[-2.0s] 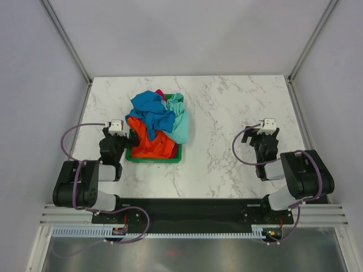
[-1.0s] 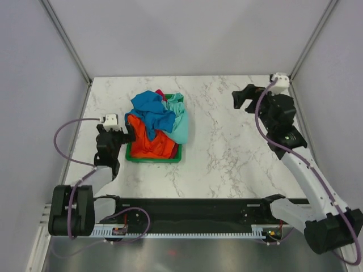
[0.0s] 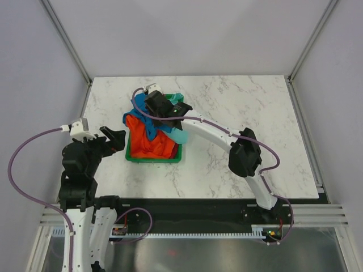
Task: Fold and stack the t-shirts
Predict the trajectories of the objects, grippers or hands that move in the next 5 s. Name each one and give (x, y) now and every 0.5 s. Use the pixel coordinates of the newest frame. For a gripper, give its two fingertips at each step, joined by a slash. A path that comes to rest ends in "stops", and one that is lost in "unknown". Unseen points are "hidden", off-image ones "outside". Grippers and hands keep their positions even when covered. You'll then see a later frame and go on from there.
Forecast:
blue t-shirt: (149, 115) (159, 82) (248, 167) (245, 173) stops
mint green t-shirt: (174, 118) (174, 118) (175, 118) (174, 118) (164, 115) (139, 105) (127, 107) (125, 108) (128, 109) (131, 112) (120, 106)
green plastic bin: (156, 129) (156, 129) (156, 129) (156, 129) (146, 127) (121, 124) (108, 124) stops
orange t-shirt: (149, 138) (149, 138) (149, 138) (149, 138) (140, 136) (117, 133) (103, 134) stops
pink t-shirt: hidden (155, 107) (155, 103) (155, 103) (144, 103) (116, 102) (105, 103) stops
dark red t-shirt: (161, 125) (161, 125) (161, 125) (161, 125) (151, 123) (125, 118) (115, 117) stops
robot's left gripper: (106, 136)/(124, 130) (109, 138)/(127, 132) (117, 139)/(133, 133) (121, 139)/(137, 134) (123, 139)/(138, 134) (122, 139)/(138, 135) (120, 139)/(136, 134) (112, 140)/(128, 133) (104, 138)/(122, 130) (117, 117)/(133, 109) (122, 106)/(122, 106)
robot's right gripper: (154, 120)/(160, 117) (181, 61)/(181, 61) (240, 95)/(264, 100) (175, 129)/(194, 124) (172, 129)/(178, 128) (146, 117)/(149, 117) (129, 125)/(140, 126) (114, 136)/(128, 128) (141, 127)/(157, 121) (188, 147)/(207, 142) (199, 156)/(217, 151)

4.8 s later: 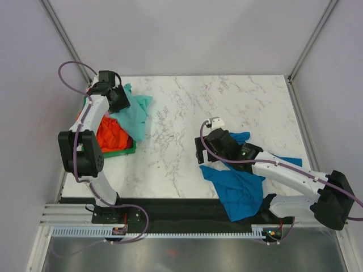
mint green t-shirt: (132, 112) (106, 99) (66, 115) (77, 122) (92, 119) (91, 118) (85, 111) (81, 107) stops
green plastic bin: (108, 124) (108, 124) (108, 124) (108, 124) (108, 124) (108, 124) (102, 116) (98, 110) stops
orange t-shirt: (103, 134) (103, 134) (103, 134) (103, 134) (103, 134) (103, 134) (99, 126) (96, 121) stops
pink t-shirt: (105, 103) (108, 105) (109, 107) (109, 107) (109, 107) (109, 107) (104, 99) (101, 95) stops
dark red t-shirt: (115, 117) (115, 117) (115, 117) (115, 117) (115, 117) (115, 117) (109, 108) (106, 103) stops
robot's left gripper: (119, 111)/(128, 107) (101, 92)/(101, 92) (60, 67)/(60, 67) (101, 90)/(106, 87) (135, 116)/(152, 114) (131, 137)/(144, 135) (127, 129)/(127, 129) (110, 124)/(128, 123) (154, 142)/(171, 145) (191, 165)/(202, 166) (205, 171)/(205, 171)
robot's right gripper: (197, 155)/(215, 149) (200, 158)/(219, 153) (200, 160)/(218, 155) (200, 162)/(218, 157) (197, 165)/(214, 160) (201, 167)/(218, 162) (203, 168)/(220, 163) (207, 167)/(225, 164) (217, 141)/(237, 143) (231, 138)/(251, 142) (229, 144)/(248, 147)

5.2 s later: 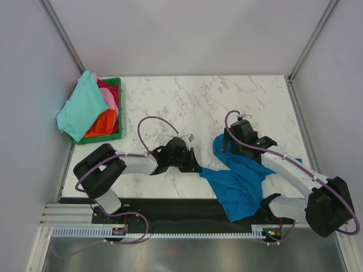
blue t-shirt: (245, 173) (242, 175) (240, 175) (213, 125) (206, 138) (204, 139) (204, 139) (204, 138) (202, 130) (236, 76) (216, 129)
robot's left gripper: (202, 170)/(202, 170) (196, 177)/(196, 177) (194, 178)/(194, 178) (162, 135)/(162, 135) (155, 152)/(155, 152) (154, 153)/(154, 153) (155, 154)/(155, 154) (155, 154)/(155, 154) (152, 151)/(152, 151) (134, 116)/(134, 116) (123, 111)/(123, 111)
robot's right gripper: (223, 148)/(242, 150) (213, 149)/(230, 150) (215, 151)/(215, 151) (251, 102)/(251, 102) (239, 161)/(257, 169) (210, 128)/(228, 130) (175, 109)/(191, 105) (183, 117)/(189, 114) (195, 100)/(195, 100) (298, 44)/(298, 44) (290, 88)/(290, 88)

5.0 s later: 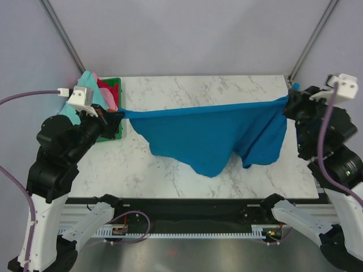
blue t-shirt: (214, 134) (218, 137) (171, 162) (167, 164) (170, 161) (182, 150) (199, 137) (199, 137) (200, 136) stops
robot's left gripper: (122, 111)/(122, 111) (100, 94)/(100, 94) (132, 104)/(144, 105) (120, 111)/(134, 111) (125, 133)/(138, 133) (126, 131)/(137, 131) (127, 132)/(137, 132) (143, 135)/(154, 136) (150, 150)/(160, 148) (146, 142)/(155, 139) (143, 141)/(154, 138)
robot's right gripper: (294, 88)/(294, 88) (343, 67)/(345, 68) (229, 86)/(247, 82) (226, 120)/(245, 122) (215, 135)/(232, 138) (218, 97)/(232, 102) (225, 86)/(239, 91) (230, 94)/(247, 100) (219, 156)/(236, 160) (231, 145)/(246, 155) (233, 153)/(249, 162)

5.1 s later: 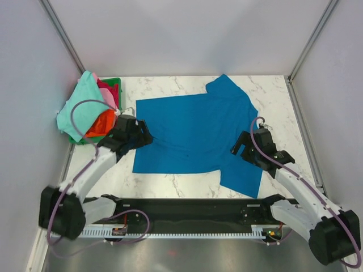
blue t-shirt: (201, 134) (201, 134) (201, 134) (201, 133) (201, 131) (201, 129) (201, 129) (201, 129) (201, 129) (200, 127) (200, 124)
robot's left gripper: (139, 142)/(152, 138) (133, 171)/(142, 165) (134, 171)/(140, 167) (136, 160)/(136, 160) (132, 154)/(132, 154) (132, 155)/(132, 155) (132, 155)/(132, 155) (132, 155)/(132, 155) (137, 155)/(137, 155) (138, 150)/(138, 150) (135, 147)/(135, 147)
robot's right gripper: (231, 150)/(248, 158) (227, 149)/(244, 156) (227, 152)/(244, 158) (229, 165)/(247, 173) (222, 148)/(239, 154) (224, 162)/(242, 169) (229, 171)/(244, 179) (237, 171)/(237, 171) (244, 160)/(244, 160) (252, 164)/(252, 164) (241, 145)/(241, 145)

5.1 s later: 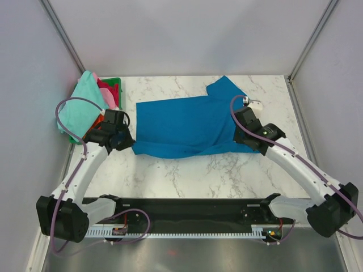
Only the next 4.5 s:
blue t-shirt: (200, 123) (200, 121) (200, 121) (200, 121) (200, 121) (200, 121) (202, 124) (202, 130) (201, 133) (201, 133)
robot's left gripper: (132, 144)/(132, 144) (136, 143)/(136, 143) (137, 133)/(139, 132) (125, 136)/(139, 129) (129, 158)/(141, 149) (133, 156)/(141, 150) (141, 152)/(141, 152) (131, 155)/(131, 155) (124, 147)/(135, 138) (123, 140)/(136, 135)
robot's right gripper: (239, 136)/(239, 136) (240, 122)/(240, 122) (235, 115)/(244, 116) (246, 120)/(264, 125) (251, 146)/(265, 156) (254, 142)/(259, 145) (258, 143)/(258, 143) (264, 159)/(264, 159) (268, 140)/(279, 153) (240, 87)/(254, 94)

